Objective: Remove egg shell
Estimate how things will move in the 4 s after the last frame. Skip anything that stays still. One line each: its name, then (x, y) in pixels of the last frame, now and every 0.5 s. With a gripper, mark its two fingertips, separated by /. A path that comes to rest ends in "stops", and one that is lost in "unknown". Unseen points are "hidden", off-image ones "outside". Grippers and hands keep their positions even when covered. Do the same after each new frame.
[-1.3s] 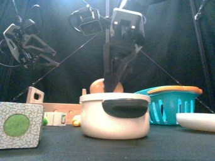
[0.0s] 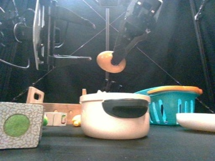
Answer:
brown eggshell half: (118, 64) (118, 63) (118, 62) (119, 63) (121, 65) (121, 63) (121, 63) (122, 66) (124, 68)
left gripper: (95, 27)/(91, 58) (108, 35)/(102, 70) (115, 42)/(110, 74) (115, 48)/(110, 73) (115, 50)/(110, 74) (116, 49)/(110, 73) (116, 48)/(111, 73) (114, 50)/(108, 74) (111, 51)/(106, 75)
right gripper: (114, 65)/(116, 62) (113, 64)/(115, 62) (113, 63)/(116, 61) (115, 64)/(117, 62) (117, 66)/(119, 63) (117, 64)/(119, 62) (117, 64)/(119, 62) (119, 66)/(120, 64) (120, 69)/(122, 67)

